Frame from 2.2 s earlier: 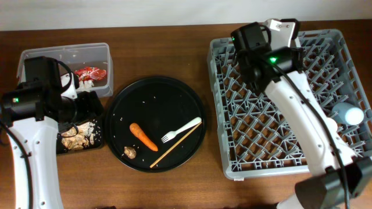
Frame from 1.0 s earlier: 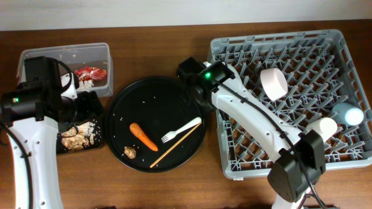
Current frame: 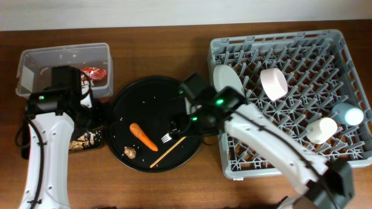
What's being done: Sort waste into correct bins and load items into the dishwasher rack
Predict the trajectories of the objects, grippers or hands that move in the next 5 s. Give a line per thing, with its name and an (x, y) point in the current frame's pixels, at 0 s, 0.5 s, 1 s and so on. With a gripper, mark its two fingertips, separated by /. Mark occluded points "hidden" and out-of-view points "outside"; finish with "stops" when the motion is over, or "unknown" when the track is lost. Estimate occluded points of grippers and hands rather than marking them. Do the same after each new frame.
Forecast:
round black tray: (155, 124) (155, 124) (155, 124) (155, 130) (154, 138) stops
rectangular black tray: (62, 129) (62, 129) (62, 129) (59, 130) (54, 131) stops
wooden chopstick: (176, 145) (176, 145) (176, 146) (185, 137) (195, 127) (218, 126) (239, 128) (260, 130) (264, 130) stops
white plastic fork: (181, 129) hidden hidden hidden (178, 125) (178, 125) (178, 125) (178, 125) (178, 125) (180, 124) (184, 120)
orange carrot: (143, 137) (143, 137) (143, 137) (149, 150) (155, 167) stops
brown food scrap: (130, 152) (130, 152) (130, 152) (141, 163) (156, 176) stops
robot's right gripper: (170, 134)/(197, 132) (167, 144)/(187, 146) (174, 144)/(182, 145) (179, 143)/(179, 143) (190, 123)/(190, 123) (257, 107)/(258, 107) (255, 120)/(272, 116) (183, 114)/(203, 110) (166, 139)/(184, 139) (170, 135)/(182, 136) (174, 137)/(179, 137)

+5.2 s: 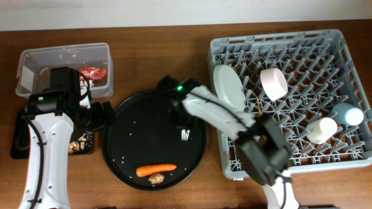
white plastic fork: (186, 118) (245, 112) (265, 120) (261, 131) stops
orange carrot: (156, 170) (156, 170) (156, 170) (156, 170) (156, 170) (156, 170) (159, 167) (81, 134) (61, 141) (64, 146) (63, 145)
robot's left gripper: (84, 133)/(114, 121) (84, 133)/(114, 120) (89, 133)/(117, 118) (110, 143)/(135, 123) (145, 182)/(162, 158) (143, 177)/(160, 155) (145, 164)/(151, 157) (68, 132)/(73, 124) (46, 146)/(49, 138) (43, 151)/(53, 129) (129, 164)/(158, 158)
robot's right gripper: (182, 129)/(188, 130) (256, 109)/(263, 109) (263, 123)/(272, 122) (258, 112)/(285, 112) (258, 115)/(285, 115) (258, 116)/(285, 115) (258, 116)/(285, 115) stops

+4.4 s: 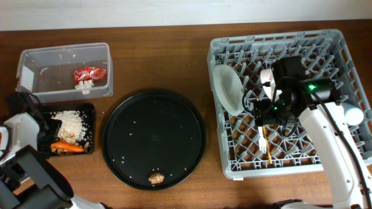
brown food scrap: (156, 178) (156, 178) (156, 178) (157, 179) (141, 154) (128, 135) (78, 130) stops
robot's left gripper: (46, 156)/(55, 134) (119, 150)/(147, 141) (145, 183)/(172, 178) (151, 181)/(167, 177) (154, 178)/(163, 177) (85, 129)/(92, 123) (71, 149)/(82, 137) (121, 122)/(145, 120) (88, 142)/(124, 143) (89, 166)/(124, 167) (89, 167)/(124, 167)
robot's right gripper: (258, 119)/(286, 118) (258, 119)/(286, 118) (258, 119)/(286, 118) (258, 119)/(286, 119) (258, 120)/(286, 119) (258, 120)/(286, 119) (258, 120)/(286, 120) (250, 112)/(279, 114) (281, 131)/(316, 133) (280, 134)/(316, 135) (266, 123)/(300, 119)

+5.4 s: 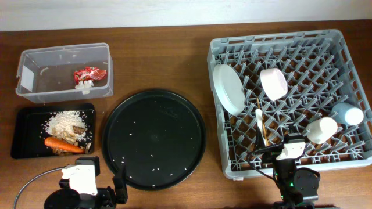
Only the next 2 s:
robot's left gripper: (89, 167)/(124, 167) (89, 167)/(124, 167) (92, 129)/(124, 128) (99, 133)/(129, 133) (99, 133)/(130, 133)

